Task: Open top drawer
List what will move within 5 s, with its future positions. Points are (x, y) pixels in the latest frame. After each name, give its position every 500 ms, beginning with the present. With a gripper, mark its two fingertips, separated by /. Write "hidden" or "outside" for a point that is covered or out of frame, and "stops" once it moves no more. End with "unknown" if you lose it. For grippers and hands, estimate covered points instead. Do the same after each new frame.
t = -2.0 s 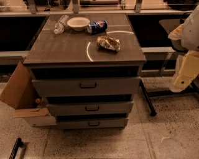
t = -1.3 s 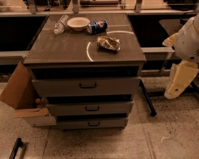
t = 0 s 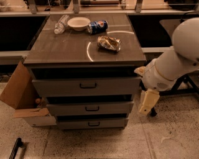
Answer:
gray top drawer: (87, 83) (87, 83) (87, 83) (87, 83) (87, 83) (87, 83) (87, 83) (87, 83) (87, 84) (87, 86) (86, 90)
white robot gripper with yellow fingers: (135, 71)/(141, 114) (125, 76)/(131, 116) (122, 77)/(127, 117) (120, 77)/(126, 116) (117, 76)/(124, 113) (116, 75)/(122, 110) (115, 73)/(121, 106) (114, 73)/(119, 103) (113, 75)/(117, 103) (114, 79)/(117, 103) (116, 88)/(118, 104)

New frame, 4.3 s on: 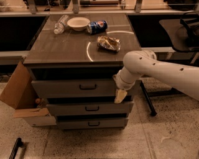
gray top drawer: (87, 84) (86, 89) (86, 93) (86, 96) (86, 97) (86, 97) (86, 97) (86, 97) (86, 97) (86, 99) (85, 101)
white robot gripper with yellow fingers: (113, 77)/(116, 102) (116, 85)/(118, 104) (118, 93)/(120, 105) (120, 100)/(121, 107) (120, 101)/(122, 109) (121, 96)/(124, 112) (121, 83)/(130, 122) (119, 88)/(129, 126) (118, 98)/(124, 125) (119, 103)/(123, 119) (121, 106)/(125, 123)

